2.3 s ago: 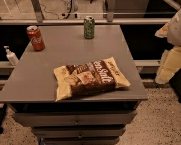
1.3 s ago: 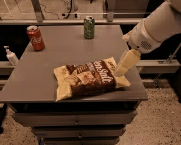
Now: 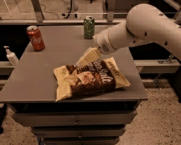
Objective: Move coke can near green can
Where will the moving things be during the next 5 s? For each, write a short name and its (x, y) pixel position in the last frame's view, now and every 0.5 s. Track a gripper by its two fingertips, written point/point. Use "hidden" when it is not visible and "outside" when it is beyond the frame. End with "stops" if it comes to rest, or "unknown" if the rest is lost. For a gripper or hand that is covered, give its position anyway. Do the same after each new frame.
red coke can: (36, 38) (36, 38) (36, 38) (36, 38) (36, 38) (36, 38) (36, 38) (36, 38) (36, 38) (45, 36) (62, 31)
robot gripper with yellow fingers: (78, 65)/(94, 37) (70, 61)/(86, 34) (61, 58)/(77, 32) (52, 55)/(66, 30) (44, 52)/(59, 28) (38, 50)/(54, 27) (33, 50)/(49, 29) (31, 46)/(43, 32) (32, 43)/(38, 34) (41, 41)/(47, 32) (59, 37)/(64, 27)

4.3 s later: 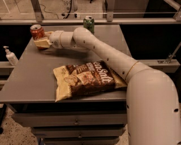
red coke can: (39, 37) (57, 32) (79, 28) (83, 27) (84, 27) (97, 24) (105, 23) (105, 24) (105, 26) (103, 28) (101, 29)
robot gripper with yellow fingers: (35, 42)/(41, 34) (53, 38)/(58, 29) (75, 34)/(80, 25) (79, 33)/(84, 24) (79, 33)/(85, 24) (92, 30)/(97, 21) (99, 29)/(105, 21) (100, 29)/(106, 22) (101, 31)/(106, 24) (98, 32)/(104, 25) (96, 33)/(101, 27)

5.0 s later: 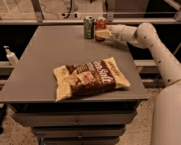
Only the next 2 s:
robot gripper with yellow fingers: (96, 33)/(101, 27) (94, 33)/(101, 26) (92, 35)/(101, 25) (96, 37)/(112, 23) (105, 35)/(123, 20)

